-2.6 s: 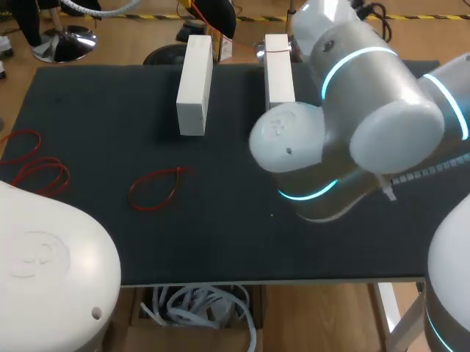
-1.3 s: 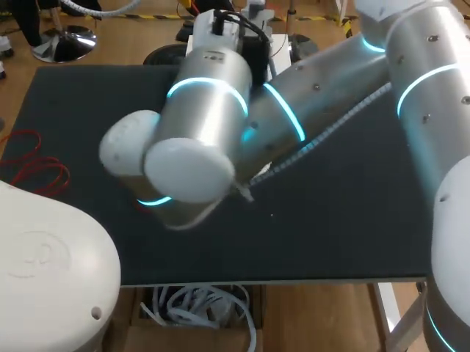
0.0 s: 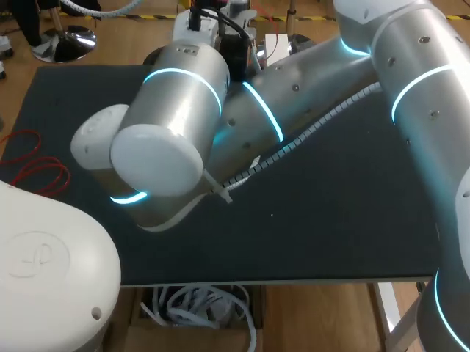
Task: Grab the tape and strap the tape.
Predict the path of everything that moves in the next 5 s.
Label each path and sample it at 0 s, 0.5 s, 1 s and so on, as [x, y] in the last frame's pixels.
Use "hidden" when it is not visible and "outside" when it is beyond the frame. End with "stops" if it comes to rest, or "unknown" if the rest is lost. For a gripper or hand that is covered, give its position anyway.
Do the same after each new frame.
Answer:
red zip tie loop: [240, 31] [237, 31] [234, 31] [232, 32] [231, 32] [231, 32] [232, 31] [233, 31] [232, 32] stops
robot's right gripper: [247, 5] [241, 9] [239, 7] [237, 7] [233, 10] [236, 7] [236, 7] [238, 6] [236, 8] [234, 8] [229, 9]

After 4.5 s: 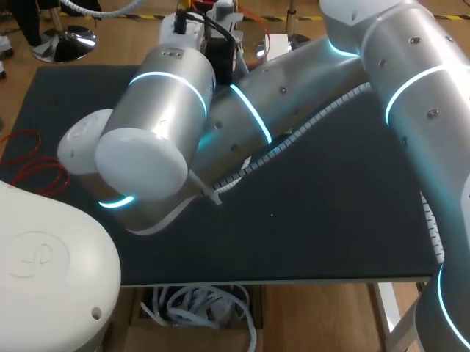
red zip tie loop: [231, 32] [229, 32] [229, 31] [230, 28] [232, 26] [233, 24] [234, 22] [235, 18] stops
robot's right gripper: [234, 8] [229, 9] [224, 3] outside outside outside outside outside outside outside outside

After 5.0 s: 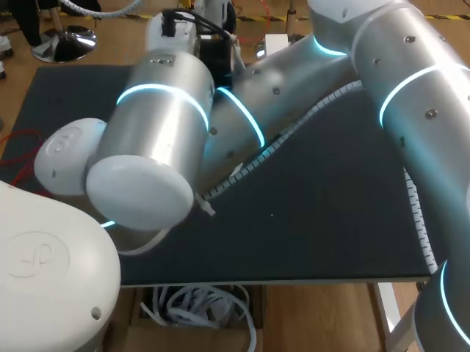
red zip tie loop: [235, 17] [235, 17] [235, 17] [235, 17] [235, 17] [235, 17] [235, 17] [222, 20] [182, 50] [135, 100] [103, 136]
robot's left gripper: outside outside outside outside outside outside outside outside [138, 42] [93, 91] [64, 123]
robot's right gripper: outside [251, 4] [283, 1] outside outside outside outside stops

